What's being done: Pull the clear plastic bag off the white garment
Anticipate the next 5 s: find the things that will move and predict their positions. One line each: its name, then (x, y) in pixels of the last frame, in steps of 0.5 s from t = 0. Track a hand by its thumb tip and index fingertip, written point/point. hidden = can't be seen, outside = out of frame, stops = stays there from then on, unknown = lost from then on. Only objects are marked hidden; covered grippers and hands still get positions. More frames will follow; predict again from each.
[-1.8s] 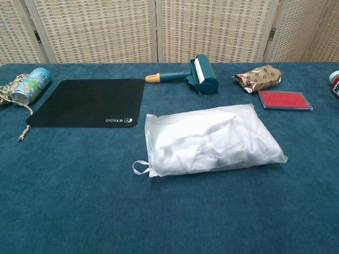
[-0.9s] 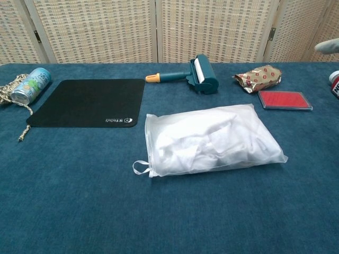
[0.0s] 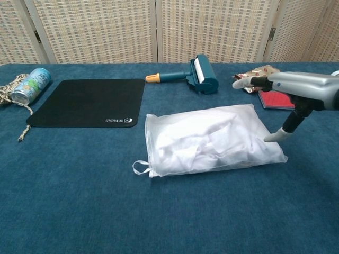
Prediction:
clear plastic bag: (212, 141) (212, 141) (212, 141) (210, 142) (207, 140) (207, 136) (211, 120) (214, 95) (206, 75) (193, 65) (179, 58)
white garment: (212, 140) (212, 140) (212, 141) (210, 141) (206, 139) (205, 135) (208, 120) (211, 95) (203, 76) (190, 66) (176, 59)
left robot hand: outside outside outside outside outside outside outside outside (15, 71)/(28, 33) (34, 64)/(47, 23) (57, 50)/(70, 11)
right robot hand: (264, 140)/(233, 86) (253, 149)/(221, 99) (249, 153)/(220, 107) (243, 154)/(214, 112) (237, 151)/(215, 116) (235, 141)/(221, 114) (240, 124)/(229, 98) (247, 102)/(238, 73) (246, 87)/(236, 53) (236, 80)/(227, 41) (223, 73)/(215, 33)

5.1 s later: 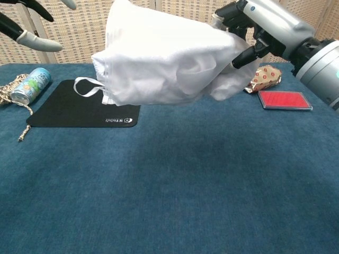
clear plastic bag: (176, 57) (176, 53) (173, 54) (168, 53) (163, 52) (164, 53) (161, 53) (160, 53) (162, 58) (168, 68) (173, 80)
white garment: (173, 58) (173, 55) (170, 55) (165, 53) (160, 52) (161, 53) (158, 53) (156, 54) (156, 59) (154, 70) (151, 81)
left robot hand: (61, 48)/(74, 8) (76, 55)/(92, 17) (90, 58)/(110, 12) (99, 64)/(117, 15) (105, 65)/(117, 18) (99, 68)/(109, 24) (96, 68)/(105, 25) (100, 58)/(107, 24) (100, 53)/(107, 29) (89, 56)/(96, 39) (78, 63)/(84, 48)
right robot hand: (220, 72)/(213, 32) (219, 71)/(213, 31) (215, 72)/(209, 32) (210, 70)/(204, 29) (206, 68)/(199, 27) (208, 68)/(201, 27) (206, 68)/(200, 27) (205, 69)/(199, 27) (206, 74)/(200, 34) (210, 84)/(203, 46) (214, 95)/(206, 58)

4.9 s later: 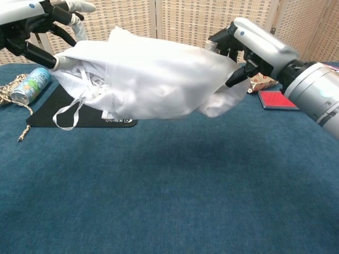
clear plastic bag: (172, 77) (175, 93) (166, 109) (155, 120) (151, 124) (151, 124) (151, 125) (152, 125) (153, 125) (154, 124) (159, 121)
white garment: (152, 79) (148, 92) (138, 104) (131, 114) (129, 117) (129, 118) (129, 119) (129, 119) (129, 120) (128, 118) (124, 116)
left robot hand: (79, 62)/(85, 47) (74, 68)/(80, 53) (71, 76)/(78, 61) (73, 85)/(81, 70) (74, 89)/(83, 74) (75, 89)/(84, 74) (76, 91)/(85, 76) (76, 92)/(84, 77) (75, 93)/(84, 78) (72, 93)/(80, 78) (60, 94)/(67, 79)
right robot hand: (214, 93)/(207, 56) (215, 103)/(206, 66) (213, 112)/(199, 64) (226, 114)/(207, 69) (225, 114)/(207, 80) (218, 111)/(200, 85) (209, 114)/(190, 90) (200, 116)/(182, 97) (196, 116)/(185, 103) (198, 114)/(192, 105) (205, 112)/(202, 103)

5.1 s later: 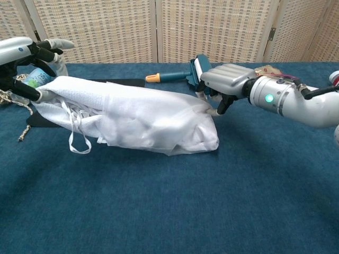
clear plastic bag: (160, 120) (181, 119) (215, 121) (246, 123) (258, 123) (261, 123) (268, 122) (269, 121) (267, 123) stops
white garment: (123, 115) (117, 114) (107, 118) (98, 120) (87, 117) (78, 117) (77, 122) (82, 128) (86, 132) stops
left robot hand: (57, 95)/(65, 80) (48, 92)/(54, 77) (42, 88)/(48, 75) (30, 87)/(36, 74) (15, 79)/(21, 67) (3, 75)/(7, 63) (0, 80)/(1, 67) (1, 89)/(5, 50) outside outside outside
right robot hand: (207, 111)/(204, 103) (230, 108)/(228, 100) (264, 109)/(263, 100) (295, 109)/(294, 100) (306, 109)/(307, 101) (308, 109)/(309, 101) (317, 108)/(317, 100) (324, 106)/(311, 75) (335, 94)/(315, 36) outside outside

